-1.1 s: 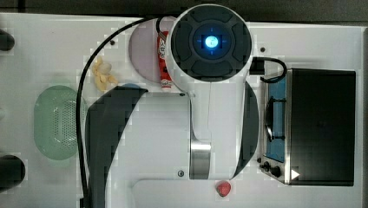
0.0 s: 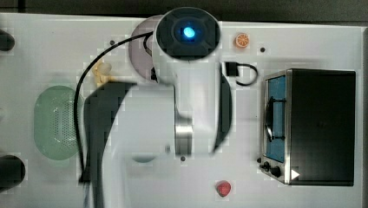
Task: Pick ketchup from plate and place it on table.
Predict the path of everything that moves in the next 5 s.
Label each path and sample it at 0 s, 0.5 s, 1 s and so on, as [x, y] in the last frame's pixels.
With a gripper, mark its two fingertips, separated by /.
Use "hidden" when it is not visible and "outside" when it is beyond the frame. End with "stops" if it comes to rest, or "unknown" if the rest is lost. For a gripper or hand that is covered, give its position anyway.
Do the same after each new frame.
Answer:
red ketchup bottle: hidden hidden hidden hidden [167, 59] [169, 57] [170, 50] hidden hidden hidden hidden
gripper: [195, 107]/[168, 84] [187, 93]/[160, 82] [186, 73]/[161, 70] [182, 64]/[158, 63] [177, 63]/[155, 62] [178, 61]/[162, 61] [180, 55]/[163, 53] [188, 51]/[167, 46] [212, 72]/[189, 64] [222, 112]/[202, 104] [215, 132]/[199, 122]

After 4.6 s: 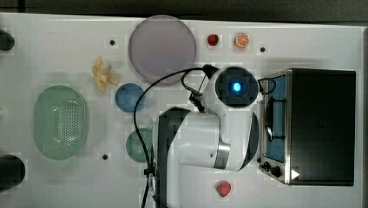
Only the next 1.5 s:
gripper: [223, 113]/[203, 104] [213, 133]/[197, 123] [201, 133]/[182, 122] [205, 126]/[183, 112]

